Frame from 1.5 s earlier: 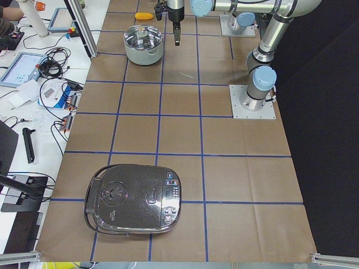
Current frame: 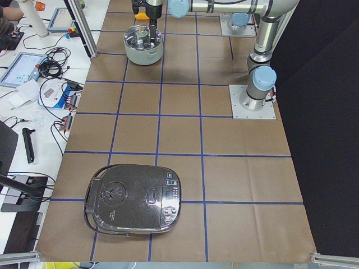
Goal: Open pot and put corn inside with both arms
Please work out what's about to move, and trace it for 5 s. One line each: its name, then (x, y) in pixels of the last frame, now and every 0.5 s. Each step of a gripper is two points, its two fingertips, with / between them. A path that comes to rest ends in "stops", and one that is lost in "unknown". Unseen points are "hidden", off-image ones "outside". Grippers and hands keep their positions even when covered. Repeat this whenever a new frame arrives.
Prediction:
glass pot lid: (143, 36) (143, 36) (143, 36) (143, 36) (143, 36) (142, 31) (137, 49) (133, 77) (136, 90) (138, 97) (138, 98)
yellow corn cob: (144, 16) (144, 16) (144, 16) hidden hidden hidden hidden (149, 11) (147, 31) (145, 44) (144, 45)
left gripper: (153, 43)/(153, 39) (148, 38)/(148, 34) (142, 33)/(143, 29) (141, 32)/(141, 28) (142, 33)/(142, 30) (141, 29)/(141, 26) (136, 47)/(136, 44) (131, 76)/(131, 72) (134, 88)/(134, 84) (135, 90)/(136, 86) (135, 79)/(135, 74)
right gripper: outside outside (146, 19)/(146, 15) (146, 19)/(146, 15) (145, 18)/(145, 15) outside outside (149, 14)/(149, 10) (148, 34)/(148, 30) (146, 45)/(146, 42) (146, 45)/(146, 41)

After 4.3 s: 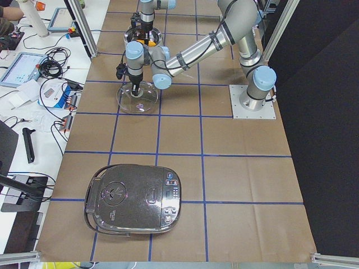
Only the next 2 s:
left gripper: (136, 95)/(136, 91) (135, 84)/(136, 79) (142, 61)/(142, 56) (154, 39)/(154, 35) (163, 43)/(163, 39)

